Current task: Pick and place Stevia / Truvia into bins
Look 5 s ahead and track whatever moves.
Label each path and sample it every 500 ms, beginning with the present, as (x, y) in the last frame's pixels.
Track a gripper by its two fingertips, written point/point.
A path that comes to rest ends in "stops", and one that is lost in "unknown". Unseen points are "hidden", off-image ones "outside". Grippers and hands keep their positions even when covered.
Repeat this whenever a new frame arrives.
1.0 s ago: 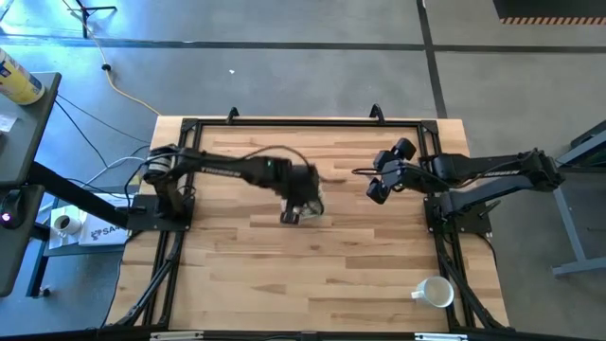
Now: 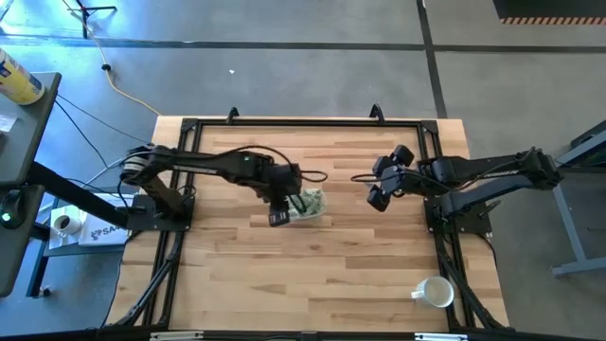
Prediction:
robot's left gripper: (286, 198)/(288, 208) (268, 217)/(270, 222) (266, 182)/(266, 186) (249, 173)/(248, 176) (246, 183)/(245, 185) (246, 194)/(246, 196) (247, 193)/(246, 196) (248, 197)/(247, 201) stops
robot's right gripper: (366, 182)/(376, 165) (347, 191)/(352, 171) (361, 169)/(362, 146) (378, 177)/(375, 161) (380, 186)/(377, 172) (380, 195)/(377, 181) (377, 188)/(377, 176) (377, 194)/(377, 177) stops

